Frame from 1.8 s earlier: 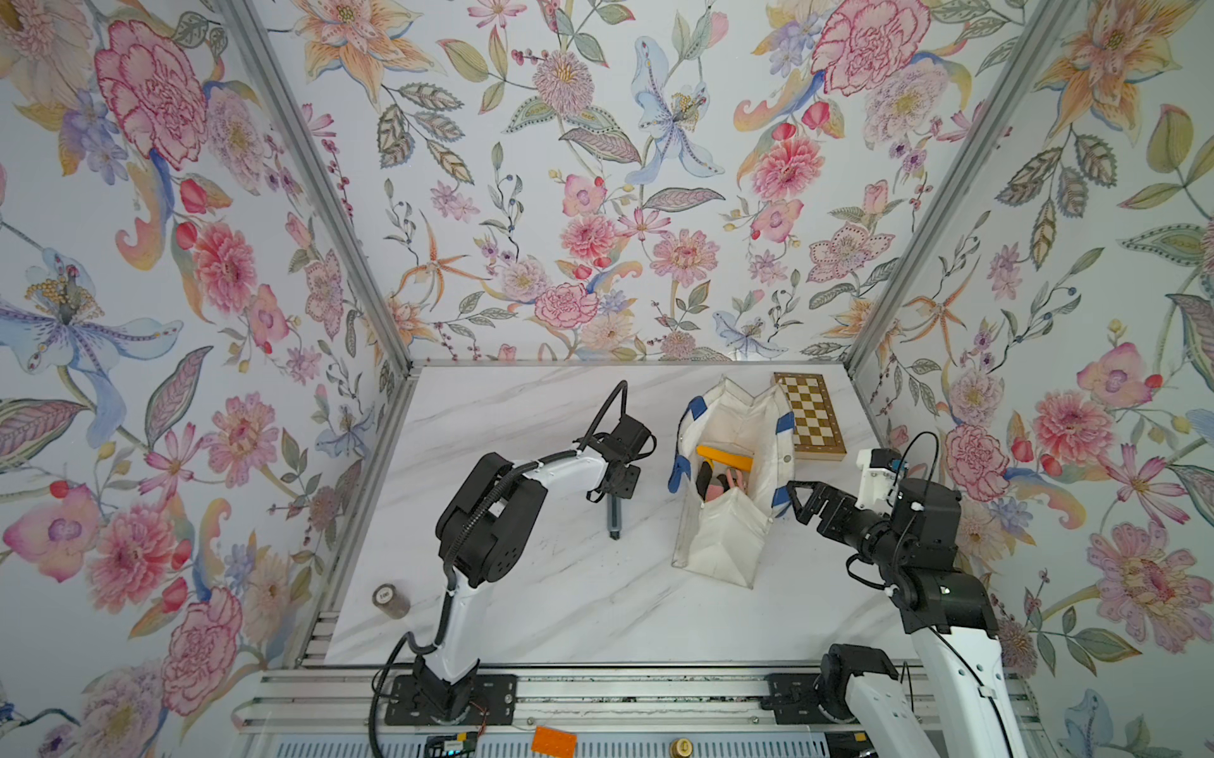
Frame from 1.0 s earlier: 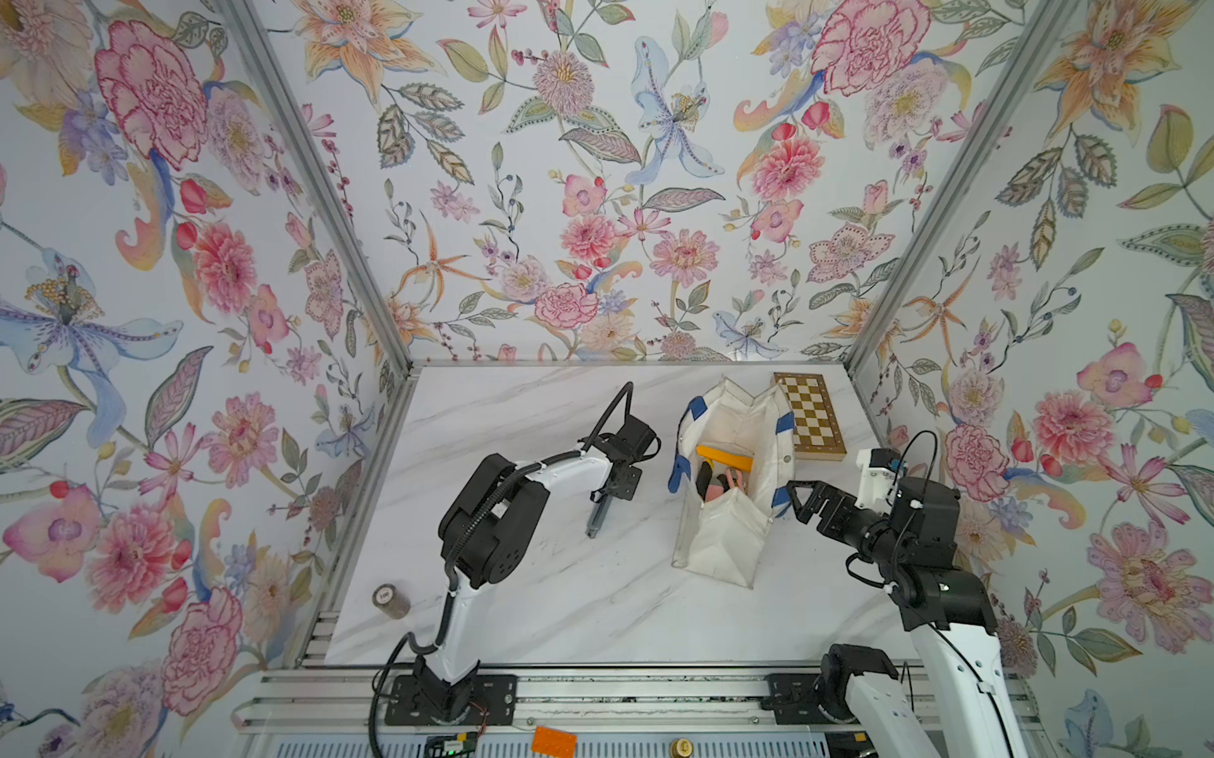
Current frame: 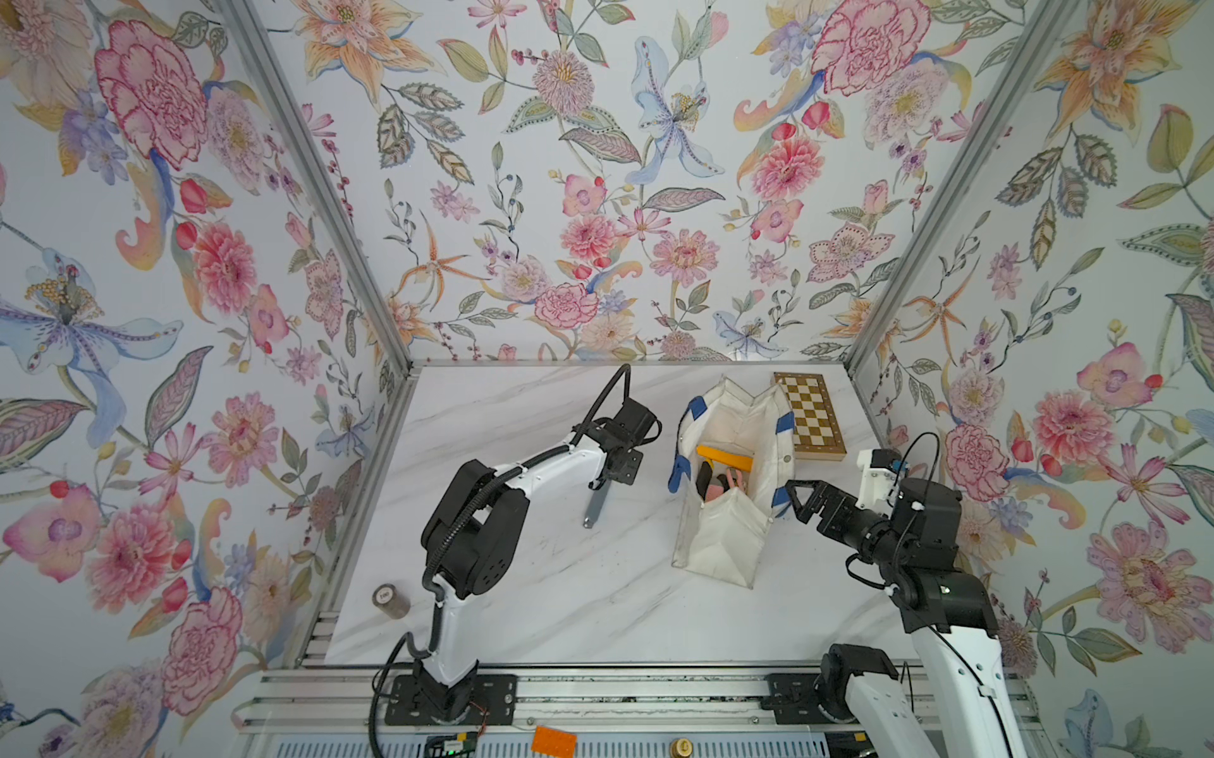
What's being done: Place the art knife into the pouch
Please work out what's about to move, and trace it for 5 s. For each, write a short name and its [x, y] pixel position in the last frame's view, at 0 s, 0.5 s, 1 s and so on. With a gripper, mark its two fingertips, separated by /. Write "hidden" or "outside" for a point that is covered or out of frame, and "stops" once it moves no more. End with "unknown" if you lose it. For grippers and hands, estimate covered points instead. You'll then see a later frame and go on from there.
grey-blue art knife: [596, 502] [569, 498] [552, 495] [552, 495] [549, 495] [548, 486] [615, 440] [673, 420] [702, 456] [720, 476] [705, 470]
robot's left gripper: [608, 460]/[619, 464] [600, 419]/[618, 425] [543, 458]/[571, 466] [544, 467]/[566, 471] [550, 468]/[562, 471] [550, 466]/[562, 468] [613, 399]/[627, 403] [702, 347]/[718, 354] [723, 391]/[755, 410] [665, 399]/[707, 423] [649, 430]/[651, 431]

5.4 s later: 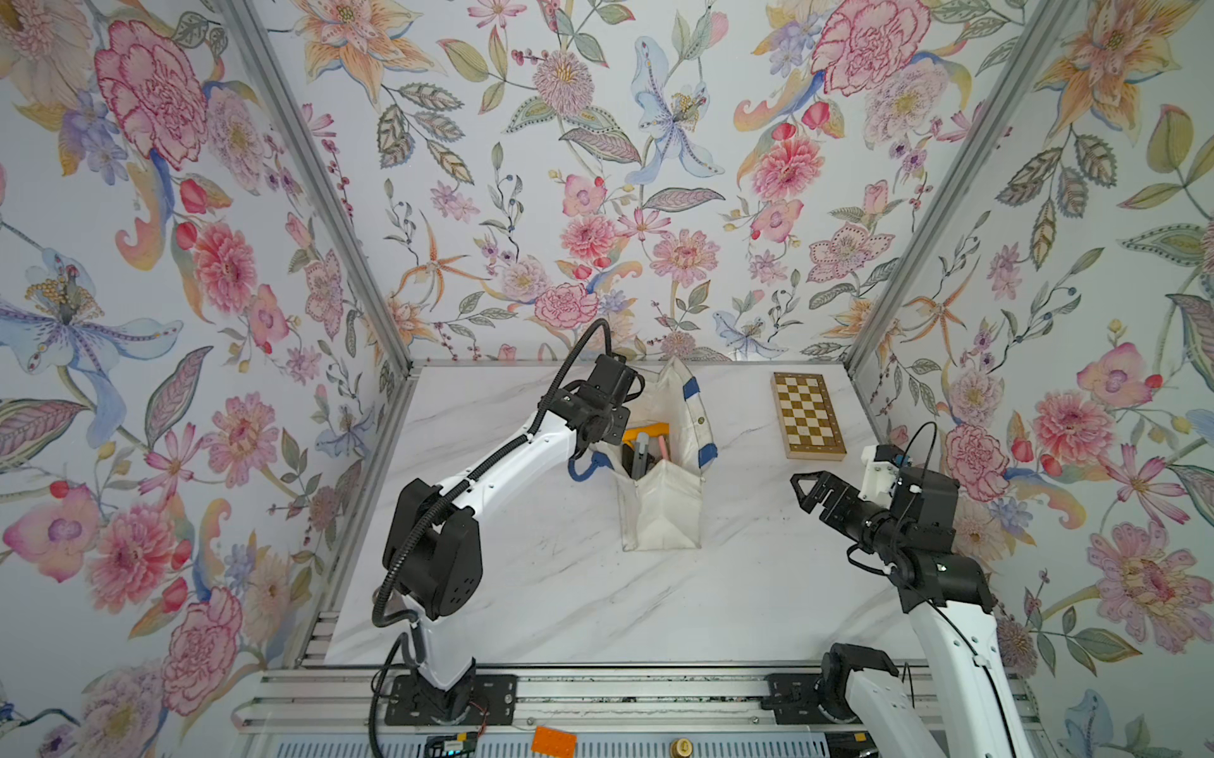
robot's left gripper: [601, 416]/[603, 417] [562, 383]/[612, 396] [482, 415]/[536, 416] [443, 460]/[494, 455] [431, 468]/[480, 461] [424, 469]/[475, 462] [434, 469]/[485, 465] stops
robot's right gripper: [794, 478]/[831, 501] [794, 465]/[832, 487] [778, 479]/[827, 489] [804, 483]/[854, 501] [804, 471]/[855, 487] [779, 463]/[828, 467] stops

